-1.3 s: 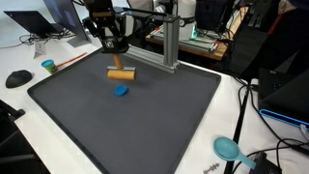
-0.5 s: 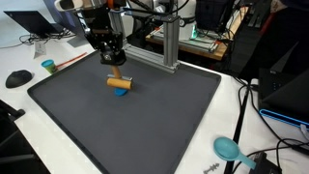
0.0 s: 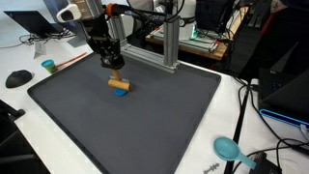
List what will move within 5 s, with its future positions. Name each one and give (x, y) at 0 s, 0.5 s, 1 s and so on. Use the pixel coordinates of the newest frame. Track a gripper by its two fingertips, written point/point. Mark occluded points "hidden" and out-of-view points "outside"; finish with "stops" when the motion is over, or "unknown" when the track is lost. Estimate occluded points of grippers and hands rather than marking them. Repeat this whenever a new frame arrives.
wooden hand roller: (119, 82) (119, 82) (119, 83) (119, 83) (120, 84) (120, 84) (120, 84) (120, 85) (119, 85) (118, 86) (117, 88)
gripper: (108, 63)/(116, 64) (107, 64)/(116, 66) (108, 65)/(116, 67) (108, 66)/(116, 68) (108, 67)/(117, 69) (108, 68)/(117, 69) (109, 68)/(118, 69) (108, 69)/(117, 70) (107, 69)/(116, 71) (106, 70)/(116, 71) (105, 71)/(115, 73)

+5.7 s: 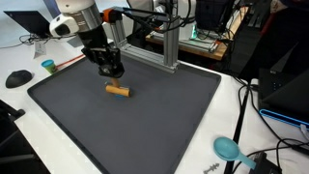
wooden hand roller: (117, 88) (119, 86) (121, 84) (122, 83) (119, 88) (116, 95) (115, 93) (114, 81) (114, 75) (116, 78) (118, 85)
gripper: (106, 71)/(115, 72) (109, 68)/(118, 69) (109, 68)/(119, 68) (109, 68)/(119, 69) (106, 71)/(116, 72) (104, 78)/(115, 79) (102, 74)/(114, 73) (98, 51)/(112, 48) (102, 54)/(113, 50) (103, 60)/(114, 55) (108, 70)/(117, 65)

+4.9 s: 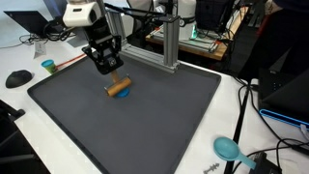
gripper: (107, 68)/(116, 63) (109, 71)/(118, 65) (110, 72)/(119, 66) (111, 72)/(120, 67) (112, 73)/(120, 67) (112, 73)/(121, 67) (113, 74)/(121, 68) (112, 73)/(121, 67) stops

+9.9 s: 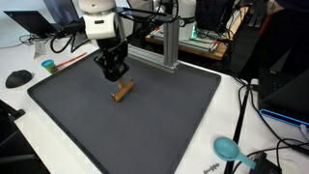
wooden hand roller: (123, 89) (123, 89) (121, 88) (118, 86) (116, 85) (116, 84) (114, 80) (112, 75) (116, 73) stops
gripper: (115, 75)/(122, 68) (115, 75)/(122, 68) (113, 74)/(121, 68) (107, 71)/(115, 65) (106, 71)/(114, 65) (106, 71)/(114, 65) (98, 57)/(109, 53) (96, 52)/(108, 49) (105, 51)/(116, 50) (105, 50)/(115, 51) (105, 52)/(114, 53)

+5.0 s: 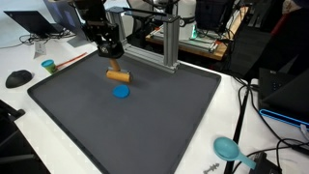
wooden hand roller: (118, 73) (117, 83) (118, 87) (118, 87) (119, 87) (119, 87) (121, 86) (122, 83) (116, 90) (112, 95) (112, 96)
gripper: (105, 52)/(114, 53) (105, 65)/(113, 66) (107, 68)/(115, 70) (107, 69)/(115, 71) (107, 69)/(116, 71) (107, 69)/(116, 71) (108, 68)/(117, 70) (110, 67)/(118, 69) (104, 72)/(113, 74) stops

